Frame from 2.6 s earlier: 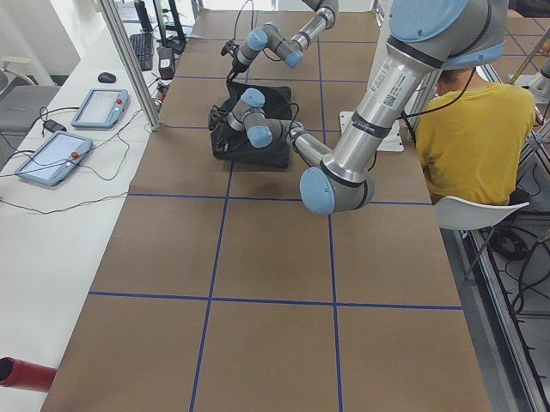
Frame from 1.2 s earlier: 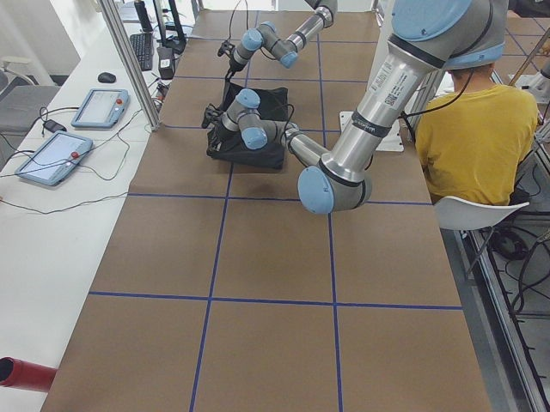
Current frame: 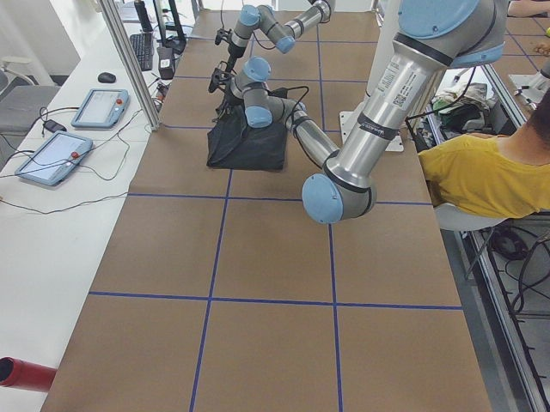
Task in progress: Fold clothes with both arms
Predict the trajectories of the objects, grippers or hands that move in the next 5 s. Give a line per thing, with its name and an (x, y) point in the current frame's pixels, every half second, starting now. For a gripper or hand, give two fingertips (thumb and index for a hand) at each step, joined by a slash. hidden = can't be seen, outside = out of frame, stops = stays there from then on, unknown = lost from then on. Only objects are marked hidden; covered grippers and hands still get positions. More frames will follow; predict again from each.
black garment: (248, 129) (248, 129) (248, 129) (248, 129) (248, 129) (248, 129) (248, 129) (239, 138) (226, 151) (218, 158) (216, 160)
robot's left gripper: (220, 119)/(226, 100) (241, 154)/(247, 135) (260, 168)/(265, 150) (271, 168)/(276, 152) (276, 170)/(280, 159) (279, 161)/(280, 160) (280, 158)/(280, 158) (248, 174)/(248, 174) (185, 190)/(185, 190) (159, 183)/(160, 183) (153, 186)/(164, 177)
robot's right gripper: (226, 78)/(230, 67) (230, 77)/(234, 67) (233, 77)/(237, 67) (234, 77)/(237, 67) (234, 78)/(237, 68) (235, 79)/(238, 69) (236, 80)/(239, 70) (236, 81)/(240, 71) (238, 83)/(241, 73) (239, 84)/(242, 74) (238, 91)/(242, 82)

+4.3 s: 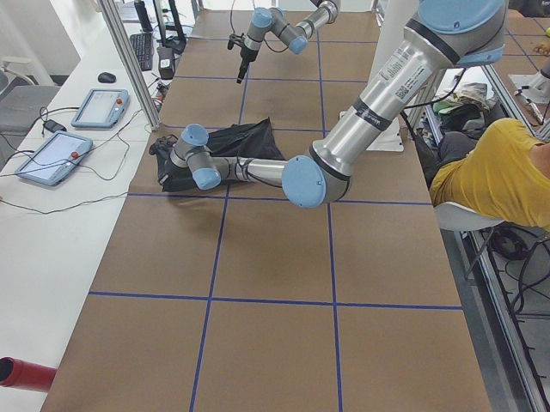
black garment: (219, 157) (216, 159) (216, 160) (216, 160) (216, 160) (216, 160) (216, 160) (229, 152) (244, 144) stops
pink plush toy: hidden hidden hidden hidden hidden hidden (484, 121) (477, 125) (471, 127) (473, 118) (474, 111)
robot's left gripper: (165, 185)/(165, 185) (156, 184)/(159, 181) (159, 191)/(176, 178) (168, 195)/(184, 180) stops
robot's right gripper: (238, 83)/(241, 73) (240, 86)/(243, 76) (231, 102)/(236, 94) (227, 125)/(234, 117) (232, 131)/(238, 123) (234, 131)/(236, 128) (236, 130)/(236, 129) (253, 124)/(253, 123) (271, 115)/(271, 115) (267, 109)/(268, 106) (264, 115)/(264, 104)

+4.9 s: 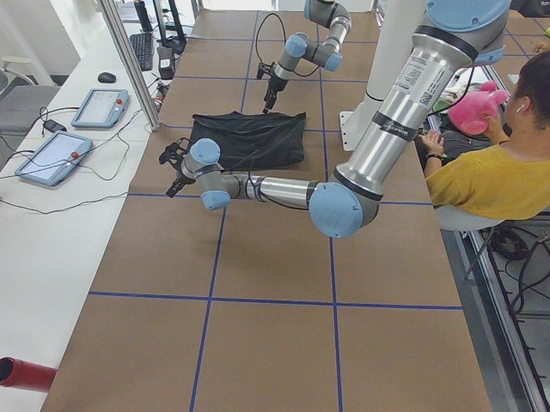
pink plush toy: (475, 110) (467, 115) (464, 119) (462, 123) (458, 124) (457, 130) (461, 132) stops
hand on the left: (443, 139)/(435, 130) (447, 140)/(442, 130) (445, 139)/(437, 131) (442, 137)/(432, 132) (445, 133)/(435, 125) (449, 135)/(443, 126) (453, 136)/(444, 127) (457, 136)/(446, 128) (463, 139)/(453, 127) (465, 141)/(457, 126) (461, 137)/(449, 126)
hand on the right: (486, 118)/(497, 109) (473, 122)/(487, 114) (471, 126)/(484, 119) (470, 130)/(481, 123) (465, 127)/(476, 123) (471, 133)/(477, 129) (475, 133)/(481, 129) (478, 133)/(485, 128) (480, 138)/(480, 127) (480, 141)/(476, 124) (480, 135)/(485, 121)
robot's right gripper: (264, 112)/(265, 101) (260, 131)/(259, 118) (260, 132)/(258, 123) (259, 130)/(258, 126) (259, 130)/(259, 127) (259, 128)/(259, 128) (258, 121)/(258, 121) (267, 108)/(267, 108) (269, 107)/(268, 105) (275, 108)/(275, 97) (289, 117)/(289, 106)

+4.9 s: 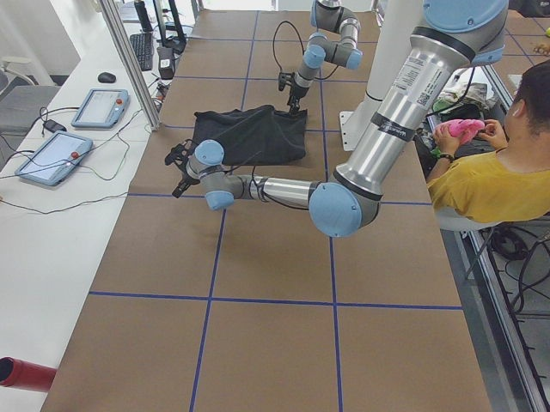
pink plush toy: (461, 134) (470, 138) (469, 142) (453, 148) (442, 151) (438, 150) stops
hand on the left: (460, 137)/(448, 126) (468, 135)/(458, 127) (467, 135)/(458, 128) (449, 138)/(441, 130) (436, 140)/(429, 131) (430, 140)/(422, 132) (425, 140)/(418, 133) (425, 141)/(418, 135) (426, 142)/(419, 136) (427, 142)/(420, 136) (429, 139)/(423, 132)
hand on the right: (480, 135)/(485, 121) (487, 134)/(488, 125) (484, 134)/(482, 128) (462, 138)/(460, 132) (451, 139)/(447, 133) (453, 136)/(448, 130) (451, 136)/(445, 130) (444, 140)/(438, 134) stops
robot's left gripper: (177, 193)/(191, 177) (177, 193)/(192, 177) (177, 193)/(192, 177) (177, 193)/(192, 177) (178, 193)/(192, 177) (179, 187)/(192, 171) (214, 167)/(221, 147) (264, 158)/(266, 137) (294, 160)/(294, 139) (304, 158)/(302, 140) (303, 149)/(302, 145)
robot's right gripper: (289, 116)/(288, 104) (289, 115)/(289, 112) (289, 113)/(289, 113) (290, 107)/(290, 107) (299, 100)/(299, 99) (300, 103)/(299, 96) (286, 97)/(287, 85) (288, 92)/(287, 83) (291, 86)/(290, 80) stops

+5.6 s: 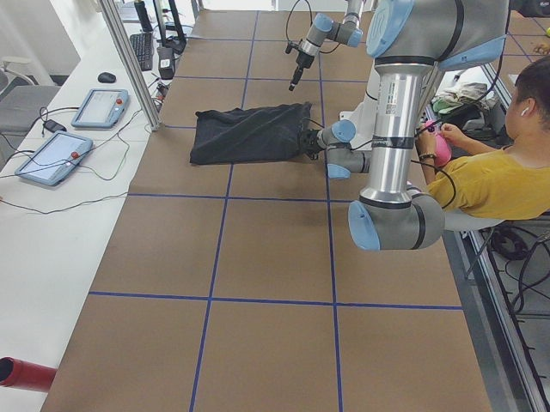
pink plush toy: (435, 148) (432, 143) (429, 139) (429, 136) (430, 136) (431, 137) (432, 136) (433, 135) (433, 134) (428, 134) (425, 134)
hand on the left: (432, 135)/(426, 127) (434, 137)/(427, 128) (435, 138)/(427, 129) (431, 135)/(424, 128) (427, 136)/(421, 129) (423, 139)/(418, 132) (423, 139)/(418, 132) (424, 138)/(419, 131) (429, 134)/(423, 126) (441, 124)/(434, 115) (448, 119)/(438, 111)
hand on the right: (443, 135)/(439, 129) (443, 144)/(436, 130) (442, 152)/(433, 130) (440, 147)/(432, 128) (441, 146)/(436, 129) (443, 147)/(441, 129) (444, 144)/(443, 127) (444, 140)/(445, 123) (444, 137)/(445, 121) stops
robot's right gripper: (290, 91)/(291, 85) (286, 111)/(292, 107) (291, 119)/(298, 113) (296, 119)/(303, 111) (297, 120)/(303, 112) (298, 119)/(300, 116) (298, 111)/(301, 107) (300, 114)/(306, 104) (299, 116)/(305, 107) stops

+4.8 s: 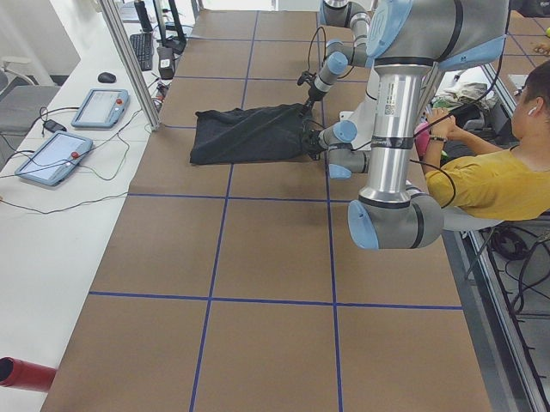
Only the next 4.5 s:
black garment: (251, 135) (251, 135) (251, 135) (251, 135) (251, 135) (251, 135) (251, 135) (255, 133) (261, 130) (267, 128)
hand on the left: (449, 118)/(440, 109) (446, 121)/(435, 114) (444, 125)/(431, 119) (440, 125)/(428, 120) (437, 125)/(426, 119) (433, 125)/(423, 119) (432, 124)/(423, 117) (434, 123)/(424, 116) (436, 123)/(427, 116) (438, 123)/(429, 115)
robot's left gripper: (305, 149)/(305, 148) (305, 149)/(305, 148) (305, 149)/(305, 148) (305, 149)/(305, 148) (305, 149)/(305, 148) (305, 149)/(305, 148) (305, 149)/(305, 148) (305, 149)/(305, 148) (306, 144)/(306, 143) (311, 121)/(311, 120)
robot's right gripper: (300, 117)/(305, 109) (300, 120)/(305, 113) (299, 121)/(302, 117) (298, 120)/(303, 113) (298, 120)/(304, 111) (299, 121)/(304, 113) (299, 121)/(303, 114) (300, 117)/(300, 116) (300, 111)/(300, 111) (313, 97)/(314, 97)

